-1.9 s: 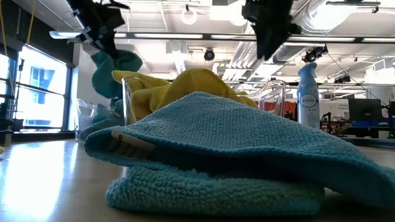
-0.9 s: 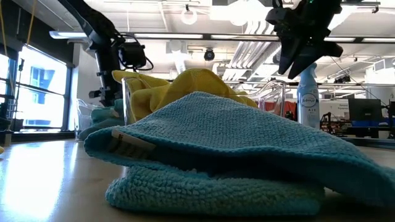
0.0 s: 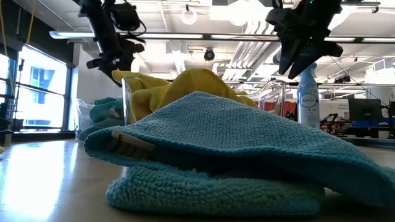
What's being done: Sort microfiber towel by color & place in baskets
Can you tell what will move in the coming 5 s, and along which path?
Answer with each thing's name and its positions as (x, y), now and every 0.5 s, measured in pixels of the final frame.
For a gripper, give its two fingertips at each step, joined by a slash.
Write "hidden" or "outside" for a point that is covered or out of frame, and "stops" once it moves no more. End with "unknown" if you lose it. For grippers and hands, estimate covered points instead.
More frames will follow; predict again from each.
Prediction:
yellow microfiber towel: hidden hidden hidden hidden hidden hidden hidden hidden (245, 60) (249, 37) (229, 54)
robot's left gripper: (123, 86)/(130, 84) (118, 117)/(126, 117) (127, 92)/(133, 91) (124, 69)/(131, 65) (120, 58)/(128, 52) (101, 42)/(105, 31) (97, 36)/(101, 25) (98, 37)/(99, 26) (91, 44)/(90, 36) (96, 47)/(93, 41) (96, 48)/(94, 41)
robot's right gripper: (279, 85)/(287, 89) (278, 85)/(286, 89) (278, 85)/(286, 89) (277, 84)/(284, 88) (252, 76)/(258, 79) (217, 85)/(222, 88) (210, 134)/(220, 134) (225, 145)/(226, 145) (243, 72)/(243, 72) (260, 15)/(260, 16) (226, 46)/(226, 46)

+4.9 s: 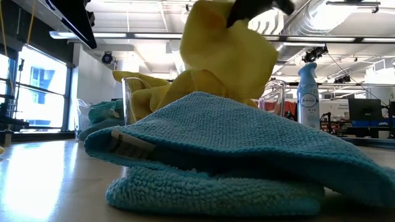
yellow microfiber towel: (228, 51) (231, 75) (235, 77) (238, 78) (246, 93) (248, 98) stops
robot's left gripper: (96, 48)/(94, 42) (96, 48)/(94, 41) (97, 48)/(94, 41) (91, 56)/(88, 51) (96, 54)/(92, 48) (98, 53)/(94, 47) (98, 53)/(94, 47) (98, 53)/(95, 47) (99, 46)/(102, 37) (147, 27)/(163, 11) (168, 114)/(200, 106)
robot's right gripper: (229, 41)/(229, 42) (239, 84)/(239, 84) (245, 92)/(251, 95) (254, 51)/(265, 62) (231, 96)/(240, 102) (238, 138)/(245, 136) (237, 111)/(245, 111) (234, 59)/(243, 63) (307, 64)/(315, 71) (360, 66)/(360, 75) (373, 60)/(369, 70)

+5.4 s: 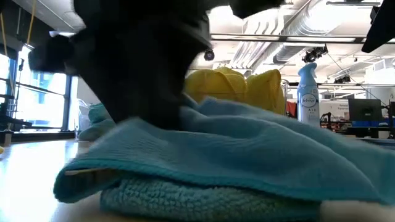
teal microfiber towel: (222, 165) (152, 93) (100, 37) (115, 51) (108, 74) (101, 96) (96, 109) stops
robot's left gripper: (146, 160)/(157, 159) outside outside (108, 24)/(108, 24) (108, 73)/(108, 73) (104, 107)/(104, 107) (103, 121)/(103, 121) (101, 117)/(105, 119) (106, 91)/(110, 92) (112, 105)/(117, 106) (108, 118)/(114, 119)
robot's right gripper: (368, 58)/(363, 68) (368, 59)/(363, 68) (354, 57)/(353, 66) (336, 62)/(343, 70) (314, 71)/(325, 76) (309, 73)/(321, 79) (307, 72)/(319, 78) (306, 72)/(318, 78) (306, 72)/(318, 78) (304, 70)/(316, 76) (300, 72)/(313, 77)

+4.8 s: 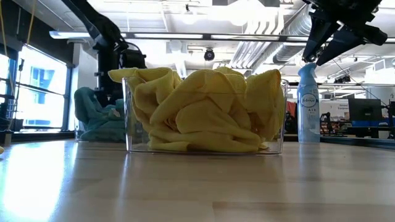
yellow microfiber towel: (1, 150) (1, 150) (1, 150) (1, 150) (1, 150) (1, 150) (63, 101) (125, 53) (161, 35) (158, 63) (164, 90)
robot's left gripper: (107, 122)/(113, 123) (115, 97)/(121, 97) (120, 58)/(126, 54) (87, 48)/(95, 42) outside outside outside outside (154, 4)/(154, 4) (157, 67)/(157, 67) (157, 113)/(158, 116)
robot's right gripper: (302, 70)/(315, 76) (301, 72)/(313, 78) (303, 74)/(314, 79) (318, 80)/(326, 84) (332, 76)/(336, 80) (340, 71)/(342, 76) (338, 69)/(340, 75) (334, 68)/(337, 74) (333, 67)/(336, 73) (329, 66)/(333, 72) (329, 65)/(332, 71)

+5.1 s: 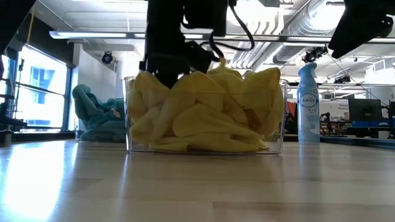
yellow microfiber towel: (248, 99) (255, 99) (259, 99) stops
yellow microfiber towel: (165, 96) (169, 93) (171, 90) stops
teal microfiber towel: hidden hidden hidden hidden hidden hidden hidden hidden hidden (279, 34) (211, 32)
clear plastic basket: (205, 116) (211, 116) (215, 116) stops
robot's left gripper: (156, 119)/(158, 121) (169, 121)/(170, 123) (169, 87)/(174, 86) (164, 29)/(170, 20) outside outside outside (155, 6)/outside (170, 10)/(173, 3) outside outside
robot's right gripper: (328, 65)/(332, 71) (328, 64)/(331, 71) (328, 65)/(331, 72) (335, 72)/(339, 78) outside outside outside outside outside outside outside

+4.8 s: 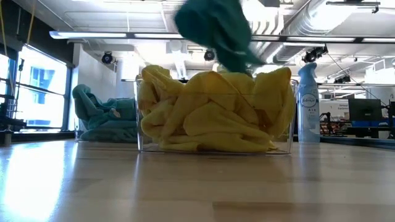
teal microfiber towel: (218, 30) (199, 35) (176, 37) (152, 40) (115, 49) (125, 72) (121, 75) (127, 96) (130, 109) (132, 105) (131, 105)
robot's left gripper: outside (191, 10)/(193, 4) (190, 17)/(191, 17) (165, 8)/(165, 8) (129, 8)/(129, 8) (122, 29)/(122, 29) (132, 44)/(132, 44) (133, 86)/(133, 86) (136, 122)/(139, 122) (138, 115)/(143, 115) (130, 75)/(136, 72)
robot's right gripper: outside outside outside (190, 5)/(191, 7) (193, 15)/(201, 22) (204, 23)/(213, 31) (213, 22)/(223, 29) (227, 31)/(236, 37) (232, 33)/(242, 38) (234, 35)/(244, 39) (244, 33)/(253, 36)

